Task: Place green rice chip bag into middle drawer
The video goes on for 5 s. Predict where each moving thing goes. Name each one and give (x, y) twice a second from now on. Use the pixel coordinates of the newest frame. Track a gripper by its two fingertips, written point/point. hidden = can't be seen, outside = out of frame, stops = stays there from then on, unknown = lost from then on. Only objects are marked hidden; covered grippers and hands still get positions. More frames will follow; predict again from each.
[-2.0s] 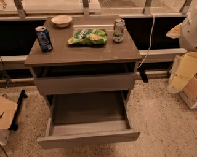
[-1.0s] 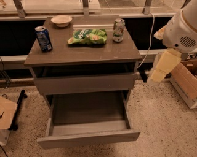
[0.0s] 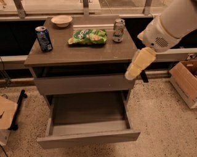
robot gripper: (128, 77)/(139, 36) (114, 63)/(127, 29) (107, 52)/(123, 21) (99, 49)/(118, 22) (94, 46)/(114, 23) (91, 44)/(111, 24) (87, 42)/(108, 25) (82, 42)/(103, 27) (81, 43)/(101, 30) (83, 42)/(99, 32) (85, 42)/(98, 33)

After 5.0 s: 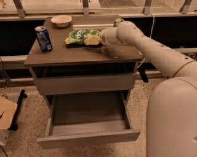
green rice chip bag: (85, 37) (84, 38) (85, 40) (87, 42) (89, 44) (83, 66) (77, 92) (78, 101) (80, 103) (79, 110) (82, 114)
robot gripper: (85, 42)/(98, 33) (87, 42)/(94, 36) (91, 43)/(95, 37) (96, 44)/(100, 38) (101, 45)/(104, 38) (97, 64)/(101, 57) (92, 89)/(96, 82) (92, 100)/(95, 93) (92, 102)/(96, 97) (91, 109)/(94, 103) (92, 114)/(95, 109)

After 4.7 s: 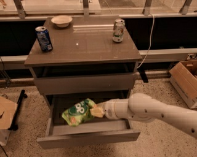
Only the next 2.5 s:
green rice chip bag: (79, 112) (83, 115) (88, 117) (89, 118) (88, 118) (90, 121)
robot gripper: (91, 111)/(94, 106) (93, 115)/(96, 110) (96, 117)/(98, 113) (96, 118)/(99, 113) (96, 118)/(98, 113) (91, 120)/(102, 113)

